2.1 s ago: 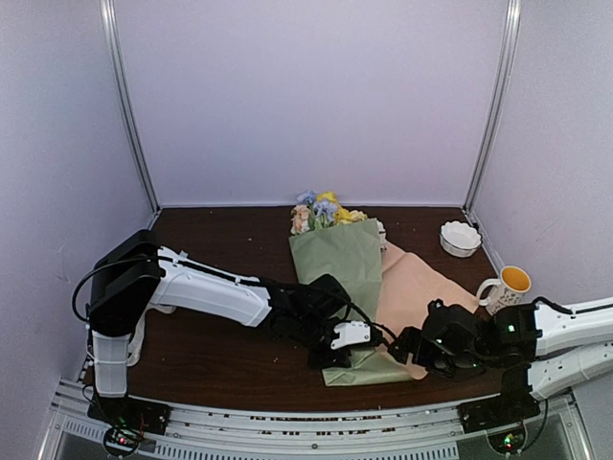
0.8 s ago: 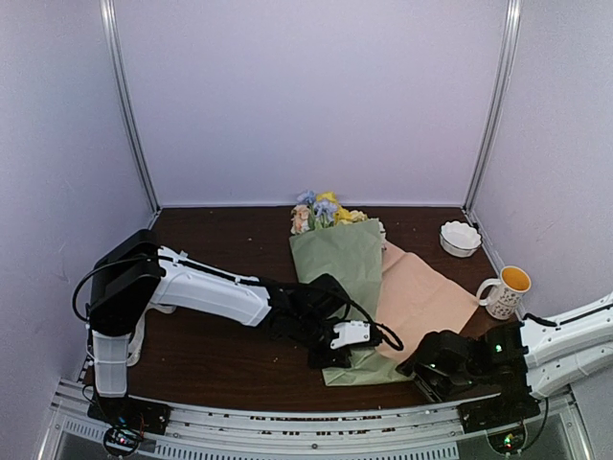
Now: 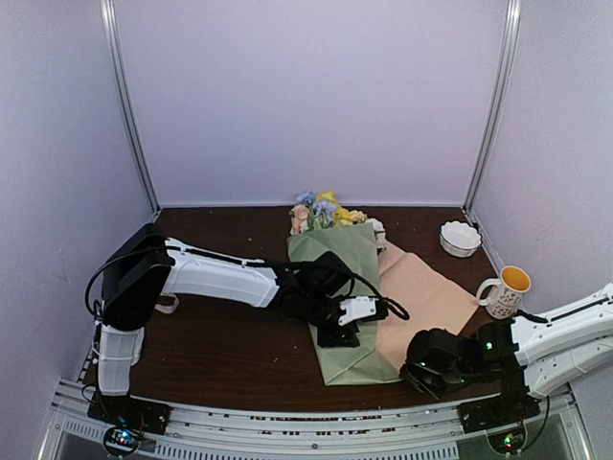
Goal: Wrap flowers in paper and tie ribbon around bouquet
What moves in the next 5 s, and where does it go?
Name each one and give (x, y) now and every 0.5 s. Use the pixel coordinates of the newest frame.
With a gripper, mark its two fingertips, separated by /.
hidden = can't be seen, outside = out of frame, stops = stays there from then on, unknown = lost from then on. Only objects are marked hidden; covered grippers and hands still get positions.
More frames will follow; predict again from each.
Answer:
green and peach wrapping paper: (374, 300) (373, 301) (366, 299) (358, 297) (347, 298) (336, 299) (342, 296) (352, 292) (350, 302) (348, 310) (355, 312)
robot's left gripper: (356, 333)/(357, 345) (365, 333)/(366, 344) (361, 323)/(363, 332) (359, 288)/(363, 298) (360, 280)/(366, 288) (354, 272)/(360, 279) (339, 252)/(346, 258) (330, 248)/(338, 255) (340, 269)/(347, 276) stops
robot's right gripper: (402, 374)/(403, 375) (394, 356)/(395, 356) (383, 349)/(384, 349) (380, 352)/(380, 352) (360, 356)/(361, 356) (343, 370)/(344, 370) (345, 377)/(345, 377) (344, 376)/(344, 376) (331, 363)/(332, 363) (324, 379)/(332, 363) (340, 353)/(370, 343)

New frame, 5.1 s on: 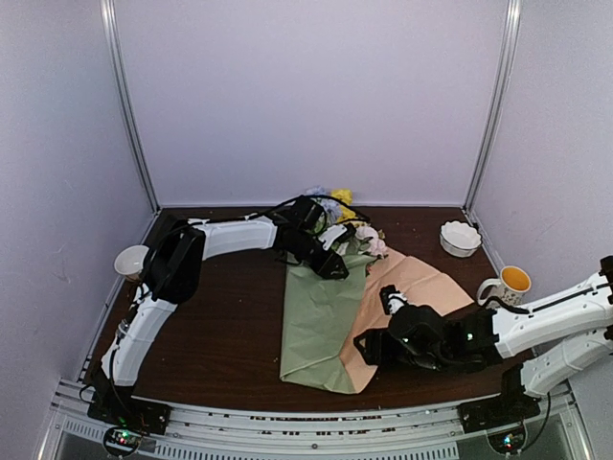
green and peach wrapping paper: (357, 312) (353, 307) (350, 309) (346, 311) (340, 311) (332, 311) (334, 307) (337, 304) (342, 305) (346, 307) (350, 304)
robot's left gripper: (340, 270)/(347, 277) (341, 270)/(348, 277) (341, 272)/(348, 278) (342, 272)/(349, 279) (342, 272)/(349, 279) (342, 272)/(349, 278) (342, 269)/(349, 277) (325, 256)/(335, 266) (315, 285)/(326, 293) (316, 284)/(326, 293) (320, 279)/(330, 287)
robot's right gripper: (355, 341)/(380, 337) (373, 306)/(373, 306) (326, 310)/(326, 310) (359, 321)/(371, 315) (342, 307)/(374, 300) (342, 308)/(372, 301) (354, 323)/(375, 311) (359, 332)/(377, 318) (353, 326)/(368, 310) (350, 308)/(357, 299) (352, 312)/(360, 303)

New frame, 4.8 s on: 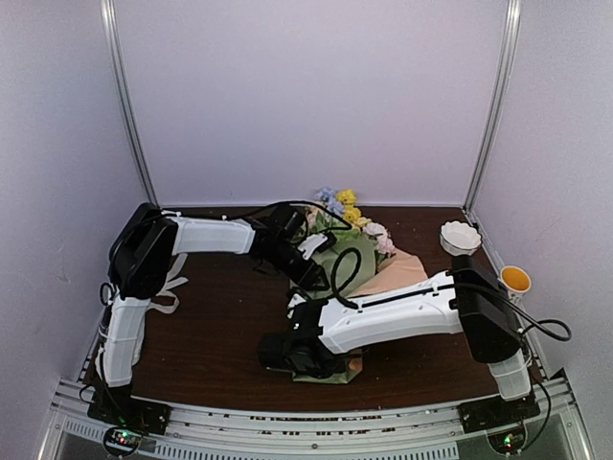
green and peach wrapping paper: (347, 305) (354, 304) (363, 307) (369, 311) (361, 309) (353, 308) (347, 306) (347, 301) (346, 301) (344, 303) (340, 303)
bunch of artificial flowers: (341, 253) (342, 254) (343, 254) (341, 252) (338, 251) (335, 249) (331, 248) (326, 246) stops
robot's left gripper: (318, 280)/(329, 289) (325, 277)/(336, 287) (355, 271)/(365, 284) (354, 283)/(363, 296) (354, 282)/(363, 296) (353, 280)/(363, 290) (349, 266)/(358, 272) (328, 245)/(338, 248) (298, 222)/(310, 226) (283, 256)/(295, 262) (305, 275)/(316, 281)
robot's right gripper: (344, 308)/(349, 300) (373, 315)/(389, 305) (394, 309)/(424, 311) (425, 285)/(448, 293) (441, 269)/(442, 269) (375, 252)/(375, 252) (338, 283)/(338, 283) (330, 315)/(330, 315) (330, 320)/(330, 320) (328, 315)/(328, 315) (308, 284)/(309, 284)

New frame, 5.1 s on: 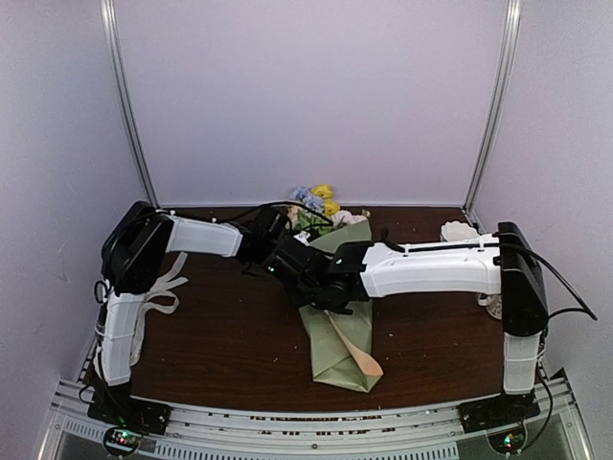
green and peach wrapping paper: (338, 303) (338, 303) (338, 303) (338, 303) (337, 303) (337, 303) (336, 304) (333, 301) (329, 298) stops
robot's left gripper: (306, 276)/(317, 283) (292, 268)/(303, 273) (280, 254)/(290, 256) (278, 245)/(288, 241) (288, 247)/(293, 251) (291, 260)/(293, 268) (293, 265)/(293, 265) (287, 260)/(287, 260) (286, 260)/(286, 260) (270, 245)/(281, 250) (264, 265)/(275, 264)
robot's right gripper: (307, 277)/(307, 277) (307, 285)/(307, 285) (303, 289)/(303, 289) (302, 293)/(302, 293) (298, 293)/(298, 293) (298, 291)/(298, 291) (297, 294)/(302, 292) (313, 307)/(325, 300) (314, 335)/(317, 332) (316, 336)/(316, 336) (312, 332)/(312, 332)

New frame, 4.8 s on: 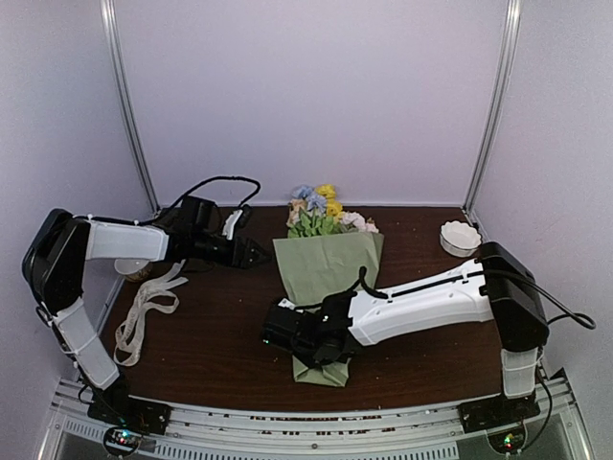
robot's left gripper: (260, 257)/(271, 258) (290, 269)/(295, 267) (292, 265)/(292, 265) (287, 280)/(287, 280) (287, 280)/(287, 280) (288, 286)/(288, 286) (287, 283)/(287, 283) (287, 284)/(287, 284) (287, 283)/(287, 283) (291, 271)/(291, 271) (290, 270)/(290, 270)
robot's right gripper: (313, 333)/(313, 332) (313, 333)/(313, 333) (307, 339)/(313, 331) (308, 340)/(320, 325) (315, 344)/(319, 341) (306, 385)/(307, 384) (308, 388)/(311, 385) (314, 387)/(314, 386) (326, 406)/(327, 406) (343, 345)/(354, 342) (335, 332)/(354, 335)

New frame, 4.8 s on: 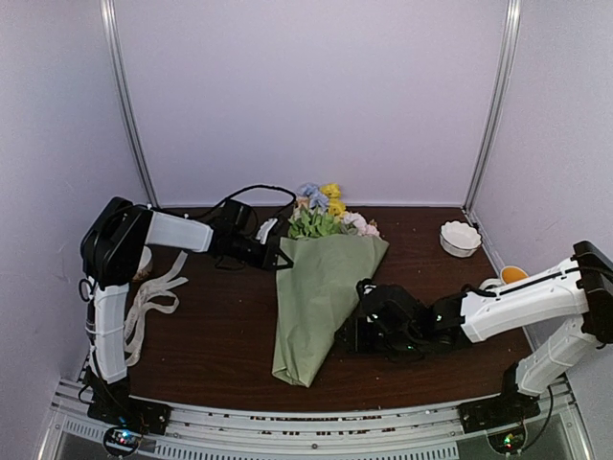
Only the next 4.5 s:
robot's left gripper: (291, 265)/(291, 265) (289, 279)/(289, 279) (296, 257)/(296, 257) (293, 268)/(293, 268) (290, 268)/(295, 268) (275, 266)/(285, 267) (285, 290)/(291, 290) (288, 289)/(293, 289) (289, 287)/(293, 287) (258, 250)/(273, 253)
robot's right gripper: (337, 335)/(356, 335) (323, 333)/(347, 339) (325, 329)/(343, 336) (324, 326)/(336, 331) (330, 328)/(330, 328) (337, 326)/(338, 326) (337, 326)/(350, 329) (333, 314)/(353, 326) (334, 310)/(336, 311) (337, 312)/(337, 312)

